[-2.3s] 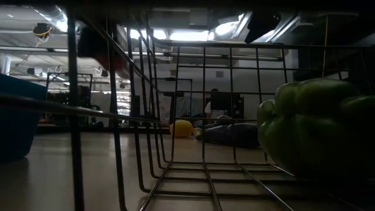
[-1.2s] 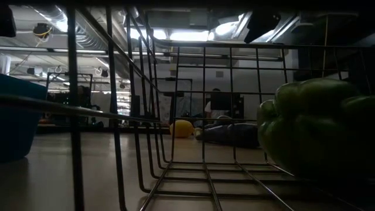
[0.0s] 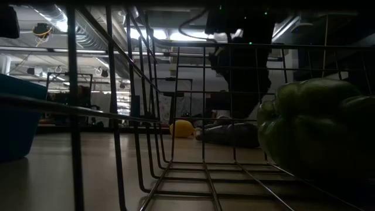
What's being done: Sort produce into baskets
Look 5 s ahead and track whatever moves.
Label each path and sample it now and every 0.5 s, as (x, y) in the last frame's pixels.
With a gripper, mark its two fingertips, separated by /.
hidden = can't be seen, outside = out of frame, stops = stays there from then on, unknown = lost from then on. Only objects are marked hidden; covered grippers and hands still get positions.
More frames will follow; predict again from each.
long purple eggplant: (234, 135) (232, 126) (230, 116) (227, 107) (258, 21) hidden hidden (308, 35) (312, 74) (311, 138) (311, 151)
green bell pepper: (322, 129) (322, 129) (322, 129) (322, 129) (322, 129) (322, 129) (322, 129) (322, 129) (327, 128) (337, 132) (339, 132)
robot's left gripper: outside outside outside outside outside outside outside outside outside (18, 59)/(0, 21) (135, 59)/(137, 38)
robot's right gripper: (231, 109)/(244, 113) (230, 132)/(242, 134) (233, 132)/(238, 133) (233, 98)/(238, 104) outside/(272, 26) outside outside/(353, 19) outside/(354, 37) outside/(351, 43) outside/(344, 48) outside/(350, 14)

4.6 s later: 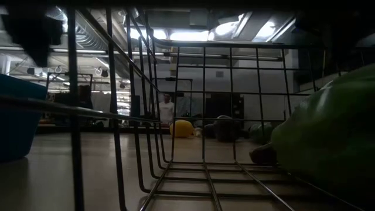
robot's left gripper: (40, 62)/(32, 29) (149, 60)/(153, 43) (180, 67)/(185, 58) (184, 71)/(186, 65) (183, 71)/(185, 65) (185, 74)/(187, 69) (189, 88)/(194, 85) (191, 95)/(194, 95) (187, 114)/(191, 115) (184, 123)/(189, 124) (182, 128)/(186, 128)
robot's right gripper: outside/(344, 48) outside/(349, 2) outside outside outside outside outside outside outside/(298, 19) outside/(297, 28) outside/(296, 27)

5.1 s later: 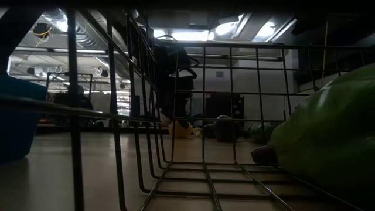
yellow lemon: (180, 129) (175, 115) (142, 62) (56, 26) hidden hidden hidden hidden hidden hidden hidden
robot's left gripper: (182, 128)/(186, 128) (180, 112)/(184, 110) (146, 71)/(149, 61) (70, 35)/(62, 15) outside outside outside outside outside outside outside
robot's right gripper: outside/(295, 28) (308, 7)/(290, 30) (308, 8)/(290, 30) (308, 8)/(290, 30) (308, 8)/(290, 30) (308, 8)/(290, 30) (308, 8)/(290, 30) (308, 8)/(290, 30) (324, 36)/(309, 49) (342, 51)/(328, 59) (325, 50)/(318, 56)

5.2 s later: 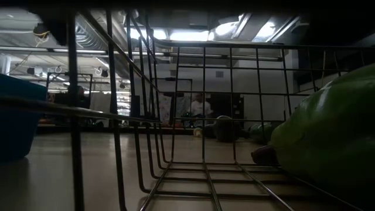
green bell pepper: (339, 132) (339, 132) (339, 132) (339, 132) (339, 132) (339, 132) (339, 132) (339, 132) (339, 132) (339, 124) (341, 131)
green cucumber: (272, 132) (272, 132) (272, 132) (272, 132) (270, 132) (268, 106) (268, 67) hidden (319, 26) (296, 95) (318, 113)
robot's left gripper: (60, 41)/(67, 3) (178, 57)/(184, 40) (176, 87)/(178, 80) (163, 106)/(165, 99) (174, 101)/(175, 92) (174, 101)/(176, 91) (175, 100)/(177, 90) (176, 99)/(181, 87) stops
robot's right gripper: (303, 47)/(309, 54) (271, 64)/(287, 71) (250, 102)/(270, 106) (250, 124)/(271, 124) (257, 136)/(270, 135) (260, 113)/(270, 116) (257, 47)/(261, 63) outside outside/(325, 40) outside/(322, 56) outside/(346, 12)

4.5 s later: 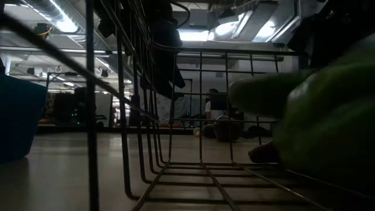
green bell pepper: (339, 124) (341, 131) (342, 135) stops
green cucumber: (296, 95) (318, 113) (331, 124) stops
dark round vegetable: (227, 129) (227, 129) (227, 129) (227, 129) (227, 129) (227, 129) (227, 129) (227, 129) (227, 129) (226, 130) (219, 96)
robot's left gripper: (177, 98)/(183, 86) (177, 98)/(183, 86) (177, 98)/(183, 86) (178, 98)/(182, 86) (170, 60)/(170, 48) (146, 46)/(144, 34) (146, 47)/(144, 36) (146, 47)/(144, 36) (145, 48)/(144, 36) (145, 48)/(143, 36) (149, 45)/(146, 32)
robot's right gripper: outside/(322, 56) outside/(346, 12) outside outside outside/(216, 21) (199, 39)/(209, 53) (203, 94)/(222, 96) (209, 107)/(232, 107) (212, 127)/(237, 124) (220, 134)/(234, 131) (217, 94)/(227, 96)

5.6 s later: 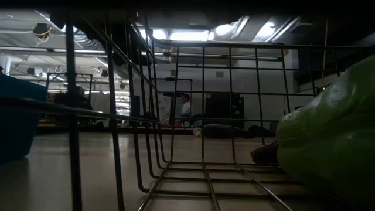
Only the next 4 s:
green cucumber: (331, 124) (331, 124) (331, 124) (329, 130) (328, 134) stops
robot's left gripper: (151, 64)/(149, 50) (155, 41)/(148, 21) (159, 19)/outside (159, 20)/outside (159, 21)/outside stops
robot's right gripper: outside/(226, 15) outside outside outside outside (287, 37)/(280, 48) (289, 101)/(301, 98) (298, 121)/(314, 116) (301, 134)/(314, 128)

